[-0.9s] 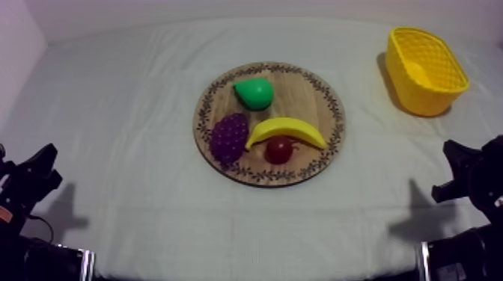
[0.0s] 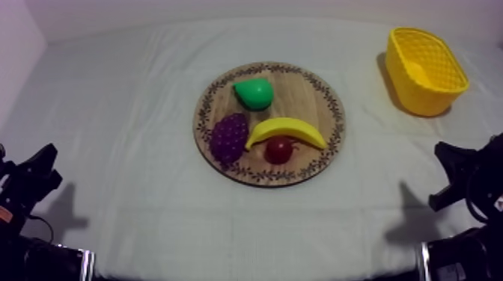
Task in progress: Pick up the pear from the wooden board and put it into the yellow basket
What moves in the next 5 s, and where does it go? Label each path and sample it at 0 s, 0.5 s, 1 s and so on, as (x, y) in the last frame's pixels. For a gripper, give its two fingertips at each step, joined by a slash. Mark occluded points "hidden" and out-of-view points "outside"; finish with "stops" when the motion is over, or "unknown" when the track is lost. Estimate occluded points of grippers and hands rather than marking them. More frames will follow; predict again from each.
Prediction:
green toy pear: (255, 93) (255, 93) (255, 93) (255, 93) (255, 93) (255, 93) (255, 93) (255, 93) (256, 83) (260, 58) (264, 33)
robot's right gripper: (443, 145)/(444, 144) (428, 115)/(428, 114) (383, 61)/(383, 61) (324, 19)/(324, 19) (293, 25)/(296, 12) (286, 53)/(295, 12) (265, 89)/(276, 46) (256, 104)/(267, 66) (246, 103)/(259, 72) (251, 98)/(261, 74) (257, 80)/(268, 53)

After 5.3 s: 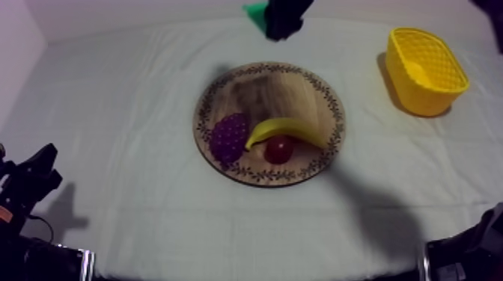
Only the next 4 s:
green toy pear: (266, 17) hidden hidden (453, 37) (433, 58) (414, 72) stops
robot's right gripper: (272, 32)/(287, 4) outside (439, 7)/(463, 7) (444, 34)/(467, 34) (419, 54)/(449, 52) (427, 36)/(462, 34) (460, 5)/(484, 9) (493, 36)/(496, 37) (475, 115)/(476, 115)

